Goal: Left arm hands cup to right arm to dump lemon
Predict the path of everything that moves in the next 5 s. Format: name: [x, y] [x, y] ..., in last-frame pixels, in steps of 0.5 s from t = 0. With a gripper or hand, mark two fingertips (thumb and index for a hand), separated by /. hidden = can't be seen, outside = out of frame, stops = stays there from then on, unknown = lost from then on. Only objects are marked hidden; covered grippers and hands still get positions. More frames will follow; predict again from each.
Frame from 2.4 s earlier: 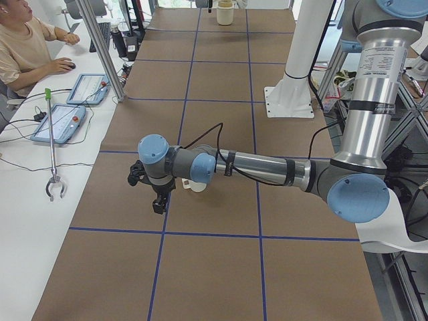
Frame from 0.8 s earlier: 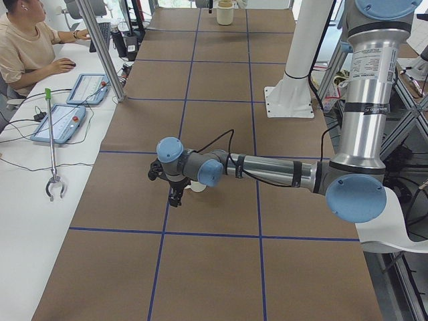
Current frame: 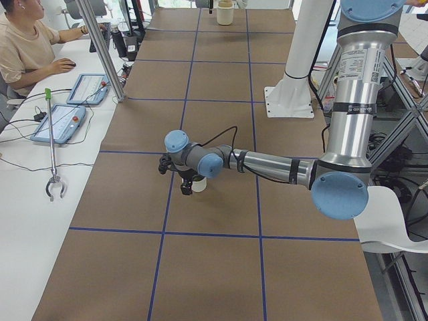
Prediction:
white mug: [197, 182] [196, 178] [194, 172] [189, 139] [186, 114] [186, 102] [187, 91] [190, 81] [195, 73] [200, 72] [202, 71]
human hand on the left: [70, 60]/[76, 64] [70, 60]/[76, 64] [68, 59]/[74, 64] [43, 51]/[50, 52] [28, 47]/[35, 45] outside outside outside outside outside outside
human hand on the right: [100, 32]/[106, 29] [98, 32]/[103, 30] [94, 33]/[98, 32] [56, 42]/[57, 46] [33, 47]/[32, 55] outside outside outside outside outside outside
robot's left gripper: [190, 193]/[195, 175] [196, 190]/[199, 180] [195, 177]/[196, 176] [190, 145]/[190, 144] [191, 111]/[191, 110] [193, 93]/[192, 92] [192, 86]/[191, 86] [194, 81]/[194, 80] [199, 74]/[199, 74] [205, 74]/[205, 73] [206, 72]/[206, 71]
robot's right gripper: [211, 15]/[210, 9] [212, 15]/[210, 10] [212, 16]/[210, 13] [205, 23]/[202, 20] [198, 41]/[196, 37] [197, 60]/[199, 59] [204, 68]/[208, 71] [209, 71]/[208, 70] [207, 76]/[205, 70] [208, 79]/[207, 71] [212, 81]/[210, 72]

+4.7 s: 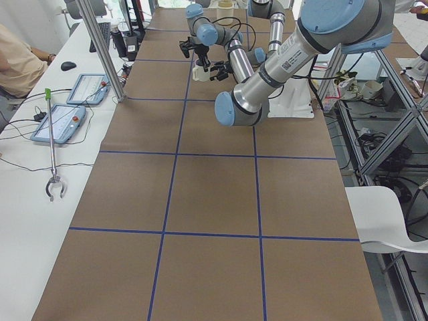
white mug: [202, 71] [203, 71] [204, 71] [205, 70] [205, 69] [206, 69] [207, 68] [207, 68] [205, 64] [203, 59] hidden
robot's left gripper: [206, 72]/[206, 72] [207, 72]/[206, 71] [208, 72]/[208, 71] [210, 72]/[210, 71] [210, 71]/[210, 70] [211, 70]/[211, 69] [212, 70]/[211, 69] [211, 67]/[209, 63] [207, 58]/[202, 47] [206, 58]/[200, 47] [205, 61]/[200, 50]
robot's right gripper: [209, 80]/[208, 72] [213, 81]/[211, 72] [212, 81]/[209, 71] [209, 78]/[207, 69] [208, 77]/[206, 68] [207, 77]/[205, 68] [206, 78]/[205, 69] [206, 77]/[205, 69] [206, 76]/[204, 68] [203, 66]/[202, 60] [205, 48]/[204, 44]

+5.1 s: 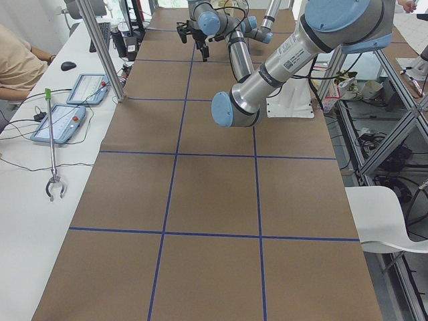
robot's left gripper: [205, 62]/[199, 50] [205, 63]/[199, 52] [204, 65]/[199, 54] [204, 65]/[199, 53] [204, 64]/[198, 53] [202, 65]/[197, 54] [200, 65]/[195, 54] [199, 65]/[193, 54] stops
robot's right gripper: [208, 42]/[206, 38] [218, 19]/[216, 19] [222, 8]/[221, 12] [223, 2]/[223, 10] outside/[223, 8] outside/[223, 5] outside/[223, 3] outside/[224, 2] outside/[225, 0] outside outside

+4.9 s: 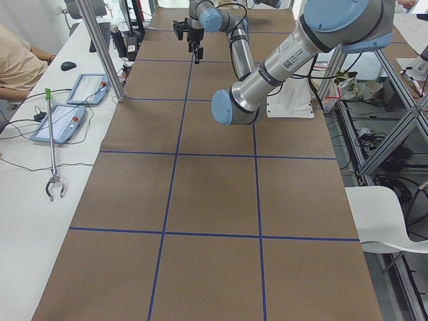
white mug: hidden hidden hidden hidden hidden [200, 62] [203, 71] [206, 80] [203, 75] stops
robot's left gripper: [197, 64]/[191, 54] [198, 64]/[193, 53] [199, 64]/[194, 53] [201, 62]/[196, 52] [201, 61]/[195, 50] [197, 60]/[192, 49] [197, 64]/[192, 54] [199, 69]/[195, 59] [204, 70]/[201, 63] [210, 71]/[208, 66] [211, 72]/[209, 66]
robot's right gripper: outside outside outside/[223, 9] [213, 13]/[215, 24] [205, 39]/[205, 46] [199, 69]/[200, 68] [202, 85]/[201, 78] [207, 91]/[206, 83] [204, 86]/[204, 78] [200, 82]/[200, 74] [201, 82]/[202, 74]

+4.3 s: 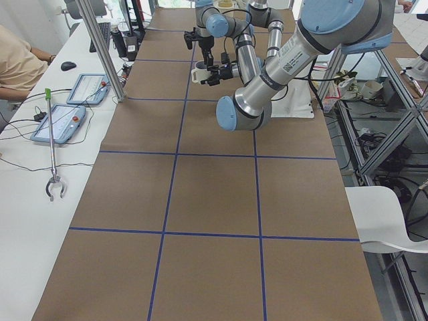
white mug: [201, 72] [202, 72] [204, 72] [205, 72] [205, 72] [204, 72] [205, 71] [206, 69] [205, 72] [204, 78] [201, 92]
robot's left gripper: [209, 71]/[207, 65] [211, 72]/[209, 66] [211, 72]/[209, 66] [212, 72]/[209, 67] [212, 73]/[210, 69] [212, 72]/[211, 69] [212, 71]/[211, 70] [212, 69]/[212, 69] [210, 63]/[210, 62] [207, 70]/[207, 70] [204, 100]/[204, 99]
robot's right gripper: [200, 83]/[201, 75] [200, 81]/[201, 74] [203, 83]/[204, 75] [204, 82]/[205, 74] [204, 82]/[205, 74] [204, 82]/[204, 74] [203, 81]/[204, 73] [204, 82]/[205, 73] [206, 84]/[206, 75] [205, 82]/[204, 73] [198, 68]/[196, 59]

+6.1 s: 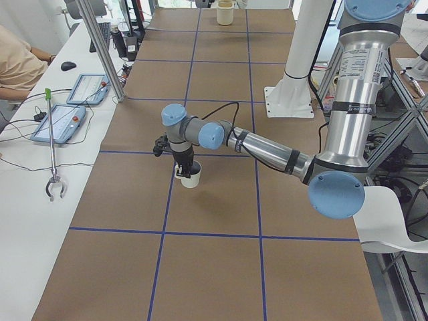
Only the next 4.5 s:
white mug: [190, 175] [195, 176] [196, 183] [196, 186] stops
robot's left gripper: [189, 177]/[189, 176] [193, 180]/[194, 179] [195, 184]/[195, 183] [191, 186]/[194, 173] [177, 200]/[184, 180] [173, 230]/[181, 206] [176, 234]/[183, 211] [178, 234]/[184, 210] [180, 233]/[182, 208] [181, 231]/[183, 207]
robot's right gripper: [209, 9]/[204, 3] [212, 8]/[207, 3] [212, 8]/[207, 3] [212, 9]/[207, 3] [212, 6]/[207, 1] [214, 4]/outside [217, 2]/outside [220, 5]/outside stops

